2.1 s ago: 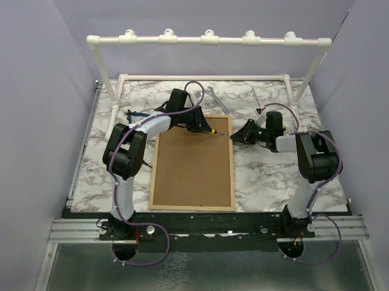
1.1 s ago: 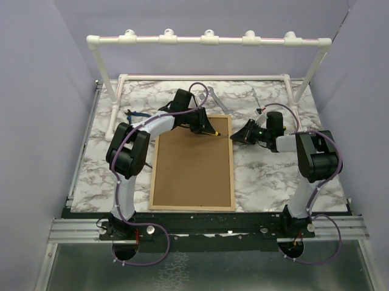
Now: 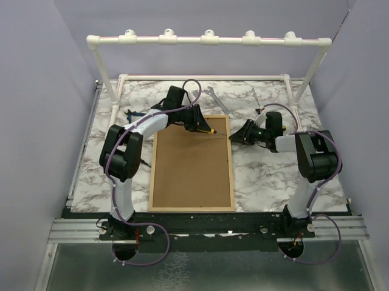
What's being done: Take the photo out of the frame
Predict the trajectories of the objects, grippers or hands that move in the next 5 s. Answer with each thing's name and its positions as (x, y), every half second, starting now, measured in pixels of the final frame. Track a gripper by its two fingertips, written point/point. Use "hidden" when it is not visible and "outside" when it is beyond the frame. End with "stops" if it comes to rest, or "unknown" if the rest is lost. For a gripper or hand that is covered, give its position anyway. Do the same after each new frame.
wooden picture frame: (191, 163) (191, 163) (191, 163) (192, 162) (193, 161) (194, 158) (194, 156) (192, 153) (189, 155) stops
yellow and black screwdriver: (208, 130) (208, 130) (209, 131) (210, 130) (212, 129) (215, 128) (218, 127) (222, 126) (222, 128) (206, 134) (186, 140)
robot's left gripper: (209, 130)/(210, 130) (207, 131)/(209, 130) (211, 132)/(212, 131) (212, 131)/(214, 130) (216, 130)/(217, 129) (219, 129)/(221, 128) (224, 127)/(225, 126) (226, 128)/(228, 128) (225, 133)/(227, 133) (220, 136)/(222, 137) (194, 131)/(196, 131)
robot's right gripper: (230, 137)/(232, 139) (230, 138)/(231, 139) (229, 138)/(231, 139) (229, 138)/(230, 139) (230, 137)/(231, 138) (231, 136)/(232, 137) (233, 133)/(233, 134) (231, 134)/(232, 134) (227, 139)/(228, 139) (225, 141)/(229, 141) (222, 124)/(237, 120)

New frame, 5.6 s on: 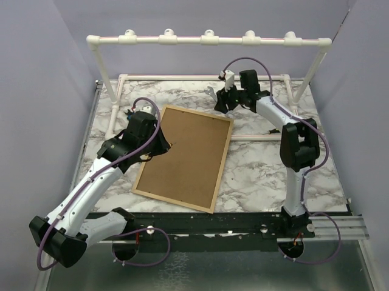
wooden picture frame: (186, 156) (186, 156) (186, 156) (191, 153) (200, 147) (209, 142) stops
yellow and black screwdriver: (162, 147) (158, 147) (155, 146) (154, 150) (155, 156) (156, 162) (159, 161) (162, 159) stops
robot's left gripper: (167, 147)/(169, 146) (161, 146)/(164, 145) (159, 145)/(161, 144) (158, 146)/(160, 145) (160, 152)/(162, 151) (163, 162)/(166, 161) (166, 161)/(168, 160) (169, 160)/(171, 159) (170, 160)/(172, 160) (171, 160)/(173, 159) (173, 158)/(175, 157)
robot's right gripper: (214, 109)/(221, 104) (215, 117)/(220, 111) (216, 121)/(220, 117) (221, 119)/(223, 118) (237, 128)/(239, 127) (261, 132)/(263, 132) (260, 142)/(260, 142) (256, 142)/(270, 147) (261, 132)/(276, 139) (255, 140)/(266, 146) (248, 151)/(256, 157)

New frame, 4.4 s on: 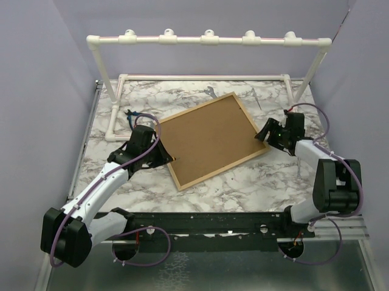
wooden picture frame: (209, 139) (207, 141) (205, 142) (204, 144) (200, 147) (197, 149) (196, 147) (195, 144) stops
yellow and black screwdriver: (164, 159) (164, 158) (163, 157) (162, 156) (160, 148) (155, 137) (148, 137) (146, 139) (147, 141) (164, 146) (202, 159)
robot's left gripper: (170, 160)/(172, 159) (172, 159)/(174, 158) (171, 157)/(173, 156) (169, 157)/(171, 156) (170, 154)/(172, 154) (160, 135)/(163, 134) (151, 136)/(153, 136) (150, 139)/(153, 139) (149, 140)/(152, 139) (167, 144)/(170, 143) (208, 160)/(210, 160)
robot's right gripper: (256, 136)/(268, 143) (249, 149)/(258, 155) (255, 139)/(265, 145) (252, 144)/(263, 150) (244, 155)/(255, 161) (212, 166)/(213, 166) (185, 199)/(185, 199) (177, 192)/(177, 192) (169, 177)/(169, 177) (203, 154)/(205, 153) (251, 147)/(259, 150)

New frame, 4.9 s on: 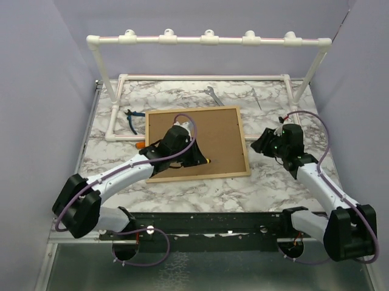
yellow and black screwdriver: (199, 161) (213, 153) (218, 152) (220, 153) (222, 153) (222, 153) (221, 152) (220, 152) (221, 152) (222, 150) (225, 149)
robot's left gripper: (204, 161)/(206, 160) (219, 153)/(221, 152) (225, 152)/(226, 151) (225, 153)/(227, 153) (227, 155)/(229, 154) (227, 154)/(228, 153) (224, 152)/(225, 151) (225, 153)/(226, 152) (225, 153)/(227, 152) (227, 152)/(229, 151) (230, 151)/(232, 150)
robot's right gripper: (251, 145)/(259, 147) (246, 152)/(251, 154) (245, 152)/(246, 153) (244, 154)/(245, 155) (244, 154)/(244, 154) stops

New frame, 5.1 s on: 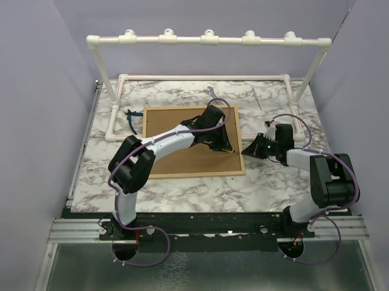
wooden picture frame: (192, 141) (186, 142) (183, 143) (182, 145) (181, 147) stops
yellow and black screwdriver: (226, 149) (223, 151) (225, 153) (218, 154) (209, 153) (204, 135) (207, 130) (205, 127) (208, 128) stops
robot's left gripper: (230, 150)/(232, 150) (227, 153)/(229, 153) (227, 156)/(230, 156) (227, 157)/(229, 157) (213, 155)/(215, 155) (208, 136)/(210, 136) (211, 130)/(213, 130) (208, 128)/(210, 128) (210, 128)/(212, 128) stops
robot's right gripper: (241, 153)/(242, 153) (234, 156)/(234, 156) (230, 158)/(231, 158) (230, 159)/(231, 159) (231, 155)/(235, 156) (233, 142)/(236, 143) (229, 136)/(232, 137) stops

